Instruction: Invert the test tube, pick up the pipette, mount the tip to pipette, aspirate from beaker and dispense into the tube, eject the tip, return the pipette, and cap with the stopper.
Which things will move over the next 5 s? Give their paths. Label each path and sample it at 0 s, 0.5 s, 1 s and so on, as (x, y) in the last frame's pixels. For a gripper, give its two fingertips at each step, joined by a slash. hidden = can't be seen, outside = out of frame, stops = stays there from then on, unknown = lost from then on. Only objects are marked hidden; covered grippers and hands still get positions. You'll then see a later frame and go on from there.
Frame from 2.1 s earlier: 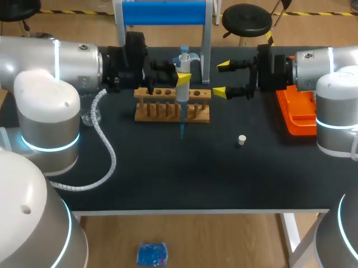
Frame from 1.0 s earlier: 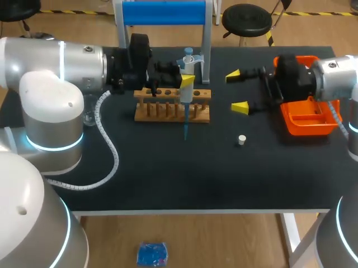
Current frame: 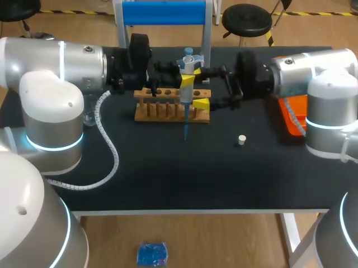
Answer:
white and blue pipette: (187, 83) (187, 83) (188, 83) (188, 83) (191, 80) (214, 68) (275, 45) (326, 43) (336, 51) (334, 55) (334, 55)
translucent blue pipette tip: (186, 132) (186, 132) (185, 132) (186, 131) (188, 129) (210, 116) (262, 91) (310, 92) (317, 98) stops
robot's left gripper: (192, 70)/(194, 76) (192, 70)/(194, 76) (192, 70)/(194, 76) (192, 71)/(194, 77) (190, 66)/(196, 80) (189, 62)/(197, 85) stops
robot's right gripper: (191, 103)/(185, 79) (179, 101)/(176, 78) (176, 95)/(174, 80) (175, 91)/(174, 85) (174, 90)/(173, 84) (203, 75)/(202, 69) (263, 51)/(262, 45) (313, 49)/(311, 43) (325, 57)/(323, 51) (323, 59)/(321, 54) (323, 59)/(321, 54)

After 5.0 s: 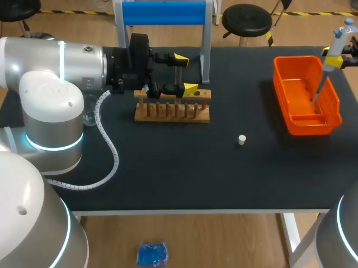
robot's left gripper: (189, 62)/(197, 85) (189, 62)/(197, 85) (221, 26)/(232, 48) (273, 6)/(281, 26) (308, 13)/(320, 33) (313, 15)/(325, 34) (317, 22)/(320, 26) (327, 21)/(327, 21) (336, 21)/(336, 21) (332, 18)/(332, 18) (341, 18)/(341, 18)

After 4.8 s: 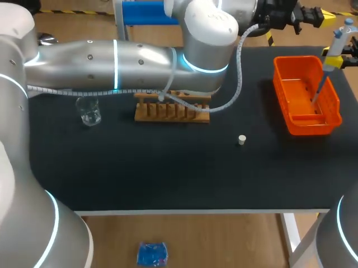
robot's left gripper: (336, 18)/(336, 18) (344, 20)/(344, 20) (341, 22)/(341, 22) (342, 26)/(342, 26) (341, 27)/(341, 27) (339, 30)/(339, 30) (338, 31)/(338, 31) (339, 32)/(339, 32) (339, 29)/(339, 29) (337, 24)/(337, 24) (339, 21)/(339, 21)

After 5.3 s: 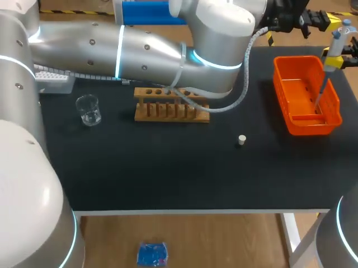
robot's left gripper: (340, 22)/(340, 22) (338, 26)/(338, 26) (338, 28)/(338, 28) (337, 30)/(337, 30) (338, 32)/(338, 32) (339, 35)/(339, 35) (340, 38)/(340, 38) (340, 40)/(340, 40) (336, 34)/(337, 35) (327, 23)/(337, 38) (317, 16)/(330, 36)

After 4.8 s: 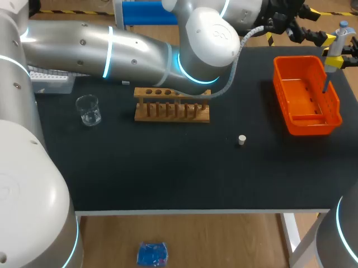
robot's left gripper: (321, 17)/(334, 37) (300, 19)/(314, 40) (283, 24)/(297, 45) (275, 23)/(289, 42) (247, 16)/(254, 37) (241, 33)/(248, 55) (228, 57)/(243, 80) (224, 57)/(240, 80) (208, 58)/(221, 82) (195, 61)/(205, 84) (191, 69)/(203, 92)

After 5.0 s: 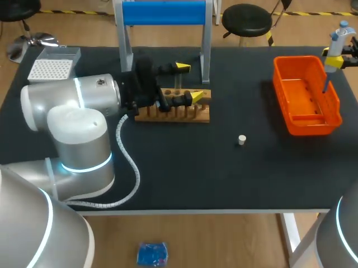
white and blue pipette: (335, 56) (335, 56) (335, 56) (343, 53) (322, 62) (296, 72) (271, 80) (259, 80) (228, 80) (208, 83) (200, 86)
robot's left gripper: (191, 69)/(203, 92) (190, 62)/(201, 86) stops
robot's right gripper: (323, 59)/(321, 54) (323, 59)/(321, 54) (323, 59)/(321, 54) (331, 55)/(328, 49) (315, 64)/(311, 57) (278, 80)/(273, 74) (261, 86)/(257, 79) (258, 88)/(254, 82) (219, 85)/(215, 78) (198, 88)/(194, 82) (189, 90)/(186, 84)

